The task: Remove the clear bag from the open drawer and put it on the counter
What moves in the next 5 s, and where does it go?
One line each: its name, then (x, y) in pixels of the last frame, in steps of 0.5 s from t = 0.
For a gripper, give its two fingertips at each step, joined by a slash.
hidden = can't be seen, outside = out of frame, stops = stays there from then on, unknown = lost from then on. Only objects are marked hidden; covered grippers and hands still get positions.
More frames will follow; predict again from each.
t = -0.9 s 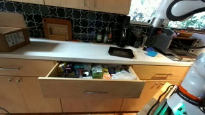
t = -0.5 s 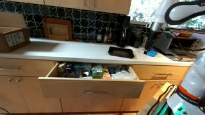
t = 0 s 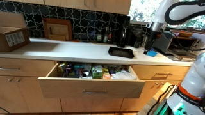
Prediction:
clear plastic bag: (124, 76) (124, 76) (124, 76) (124, 76) (124, 76) (124, 76) (124, 76) (124, 76) (124, 76) (123, 74) (118, 68)
gripper: (148, 51)/(145, 54) (145, 50)/(142, 53) (137, 59)/(132, 62) (135, 62)/(128, 65) (131, 63)/(125, 66) (126, 67)/(119, 70) (123, 70)/(118, 72) (119, 72)/(117, 73) (118, 73)/(118, 73) (118, 66)/(118, 66) (116, 58)/(116, 58)

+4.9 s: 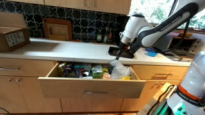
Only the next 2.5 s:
clear plastic bag: (119, 70) (111, 56) (102, 41) (97, 44) (94, 49) (91, 53)
gripper: (117, 59)/(117, 59) (114, 43)/(114, 43) (105, 29)/(105, 29) (97, 30)/(97, 30) (91, 40)/(91, 40) (94, 38)/(89, 40)

